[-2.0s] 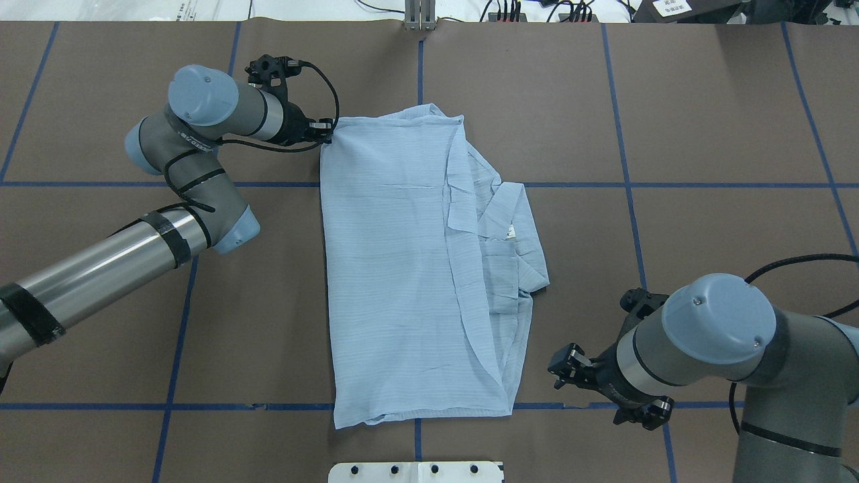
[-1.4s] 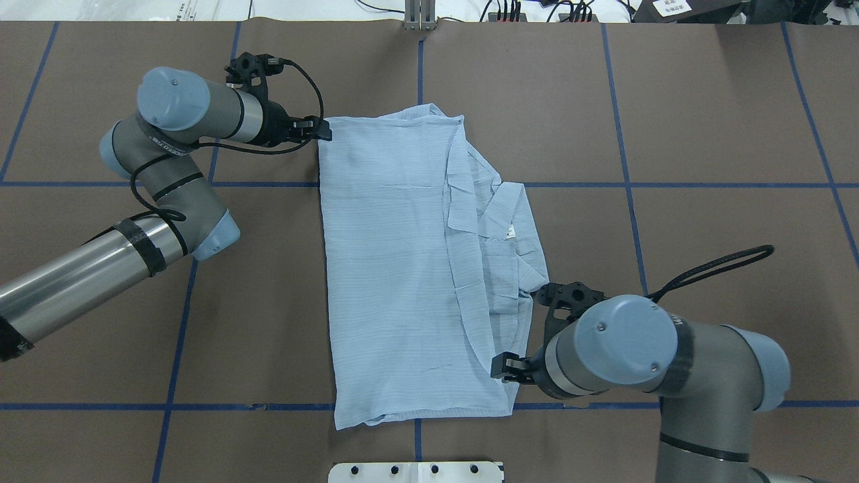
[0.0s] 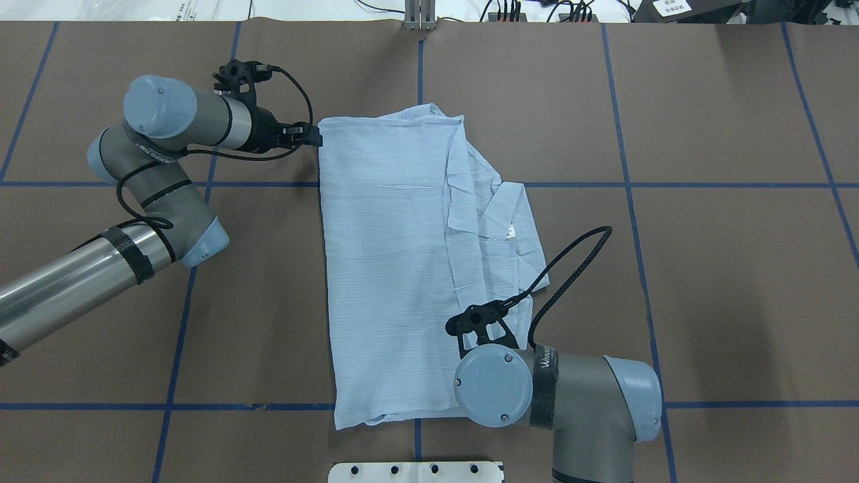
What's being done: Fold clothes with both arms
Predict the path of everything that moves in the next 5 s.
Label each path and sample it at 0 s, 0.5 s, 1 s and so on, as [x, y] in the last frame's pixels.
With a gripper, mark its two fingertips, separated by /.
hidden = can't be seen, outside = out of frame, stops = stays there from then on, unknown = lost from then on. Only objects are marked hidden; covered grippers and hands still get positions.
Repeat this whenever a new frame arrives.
robot's left gripper: [294, 143]/[322, 141] [294, 143]/[323, 141] [295, 143]/[323, 141] [296, 143]/[324, 141] [296, 143]/[324, 141] [299, 142]/[327, 140] [297, 143]/[325, 141] [292, 144]/[321, 143] [291, 144]/[319, 142] [284, 147]/[311, 145] [271, 177]/[298, 170]
robot's right gripper: [483, 386]/[532, 366] [500, 373]/[549, 354] [548, 366]/[600, 349] [555, 375]/[612, 369] [505, 374]/[559, 396] [481, 368]/[517, 412] [489, 360]/[508, 408] [491, 371]/[508, 417] [491, 377]/[507, 418] [497, 393]/[498, 397] [495, 385]/[496, 386]

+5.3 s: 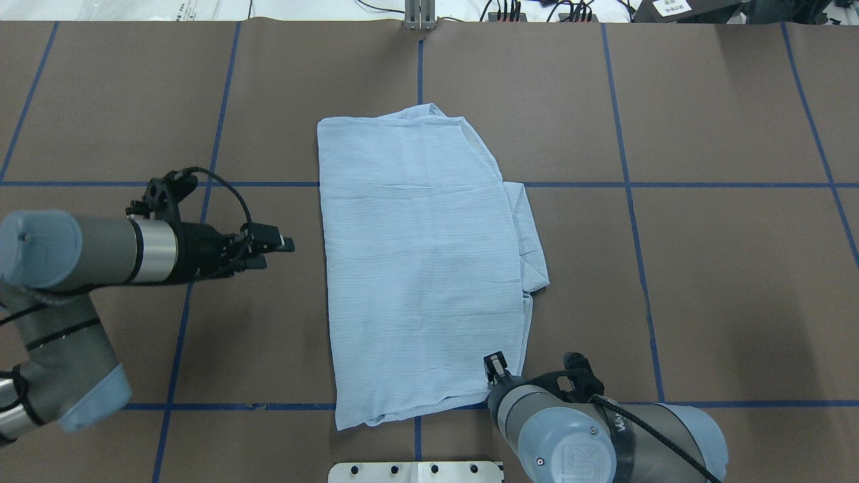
light blue shirt: [421, 263] [421, 263] [421, 263] [421, 263] [421, 263] [422, 262] [421, 245] [417, 217] [417, 207] [416, 196] [415, 192]
robot's left gripper: [269, 257]/[295, 242] [296, 368]/[327, 342] [329, 431]/[362, 405] [331, 428]/[362, 404] [339, 423]/[359, 407] [355, 415]/[355, 414] [370, 380]/[370, 380] [370, 253]/[370, 253] [349, 172]/[350, 171] [343, 134]/[343, 134] [333, 129]/[333, 129]
robot's right gripper: [495, 385]/[495, 385] [495, 386]/[495, 387] [497, 387]/[497, 388] [498, 387]/[498, 388] [498, 389]/[499, 390] [498, 385]/[498, 386] [516, 333]/[516, 334] [517, 241]/[517, 242] [484, 159]/[484, 160] [466, 127]/[466, 128] [471, 122]/[472, 122]

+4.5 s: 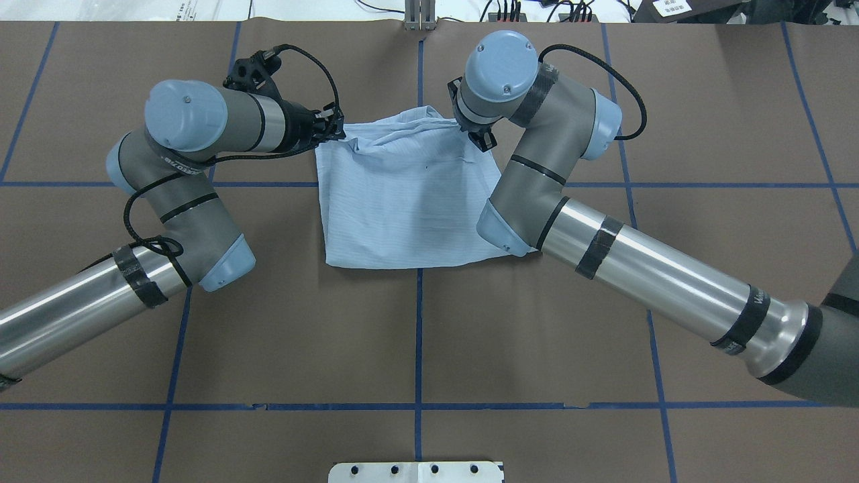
robot's left gripper: [343, 134]/[343, 134] [333, 129]/[333, 129] [330, 127]/[331, 127] [319, 120]/[329, 114] [247, 89]/[280, 79] [95, 29]/[138, 38] outside/[12, 23] outside outside outside outside
robot's right gripper: [466, 127]/[466, 128] [472, 122]/[472, 123] [463, 116]/[464, 117] [459, 99]/[476, 125] [540, 65]/[572, 99] [702, 60]/[745, 80] [846, 62]/outside outside outside outside outside

